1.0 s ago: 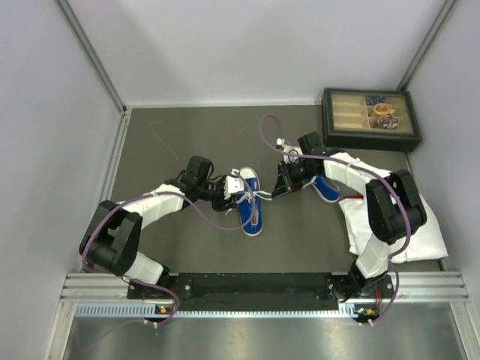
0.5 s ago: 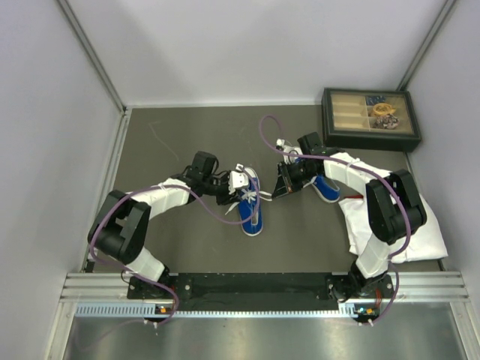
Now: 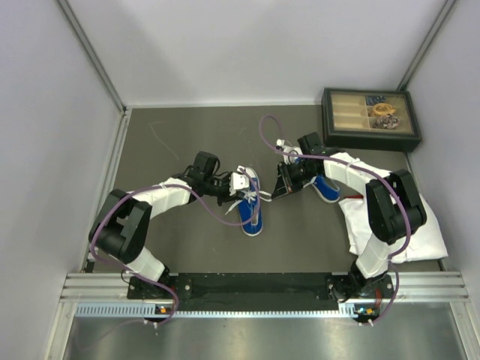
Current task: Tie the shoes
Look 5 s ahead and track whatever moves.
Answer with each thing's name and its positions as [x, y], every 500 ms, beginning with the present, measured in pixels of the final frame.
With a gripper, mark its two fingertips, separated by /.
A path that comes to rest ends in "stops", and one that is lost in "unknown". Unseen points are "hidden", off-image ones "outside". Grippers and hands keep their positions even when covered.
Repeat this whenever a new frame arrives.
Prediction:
robot's left gripper: [244, 198]/[244, 198] [241, 200]/[241, 200] [236, 203]/[236, 203] [232, 206]/[232, 206] [228, 210]/[228, 210] [227, 214]/[227, 214] [227, 215]/[227, 215] [227, 215]/[227, 215] [223, 221]/[223, 221] [221, 198]/[222, 206] [232, 187]/[233, 198]
robot's right gripper: [272, 198]/[272, 198] [272, 199]/[273, 199] [271, 197]/[274, 196] [263, 177]/[269, 170] [258, 187]/[258, 179] [251, 186]/[251, 177] [251, 190]/[251, 186] [254, 190]/[254, 190] stops

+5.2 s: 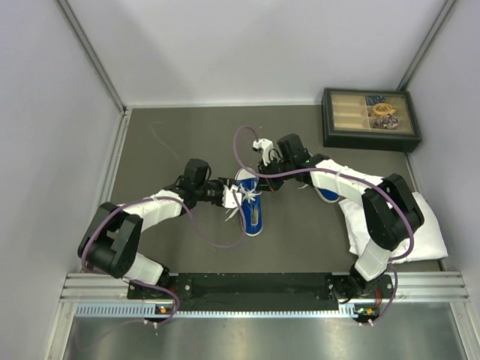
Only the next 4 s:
robot's left gripper: [239, 186]/[238, 198] [246, 191]/[246, 192] [243, 197]/[243, 197] [238, 198]/[238, 198] [237, 197]/[237, 197] [238, 198]/[238, 198] [238, 187]/[239, 199] [206, 154]/[224, 169] [184, 185]/[206, 189]
robot's right gripper: [256, 189]/[256, 189] [256, 189]/[256, 189] [266, 194]/[266, 194] [273, 192]/[273, 192] [273, 193]/[273, 193] [276, 191]/[276, 191] [263, 191]/[272, 189] [279, 161]/[297, 152] [301, 196]/[321, 189]

